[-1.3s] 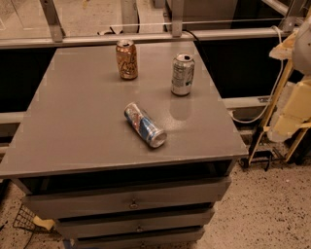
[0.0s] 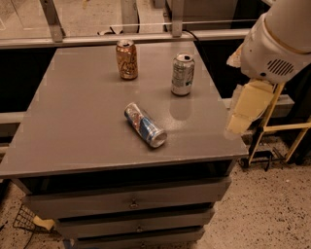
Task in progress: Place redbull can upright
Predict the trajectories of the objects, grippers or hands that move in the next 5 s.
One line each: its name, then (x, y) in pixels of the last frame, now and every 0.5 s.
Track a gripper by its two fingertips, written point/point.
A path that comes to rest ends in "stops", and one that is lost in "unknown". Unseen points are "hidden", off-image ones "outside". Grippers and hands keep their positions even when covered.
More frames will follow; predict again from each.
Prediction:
blue and silver Red Bull can: (145, 125) (145, 125) (145, 125) (145, 125) (145, 125) (145, 125) (145, 125) (145, 125) (145, 128) (150, 124) (155, 118)
robot gripper with yellow fingers: (230, 136)/(228, 63) (207, 125)/(217, 59) (176, 120)/(198, 62) (140, 118)/(175, 67) (121, 121)/(164, 77) (110, 127)/(160, 89) (104, 132)/(156, 97) (110, 136)/(154, 105) (127, 131)/(144, 115) (132, 126)/(148, 110) (135, 117)/(151, 102)

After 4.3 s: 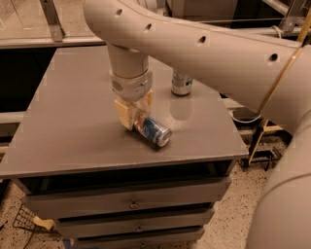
blue and silver Red Bull can: (149, 126) (154, 120) (148, 105) (141, 89) (142, 82) (139, 80) (138, 81) (142, 88) (148, 95) (153, 100) (154, 102)
robot gripper with yellow fingers: (131, 128)/(148, 112) (134, 120)/(150, 105) (130, 100)/(145, 85) (126, 82)/(141, 66) (129, 76)/(145, 60) (125, 75)/(142, 58) (124, 77)/(141, 59) (130, 86)/(145, 67) (137, 92)/(152, 75) (143, 98)/(159, 81) (144, 99)/(159, 83)

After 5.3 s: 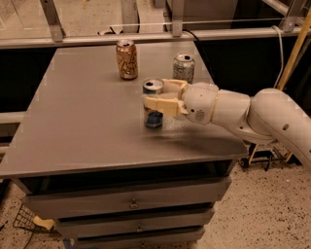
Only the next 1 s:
robot gripper with yellow fingers: (143, 100)/(159, 84) (142, 104)/(162, 80) (138, 118)/(168, 72)

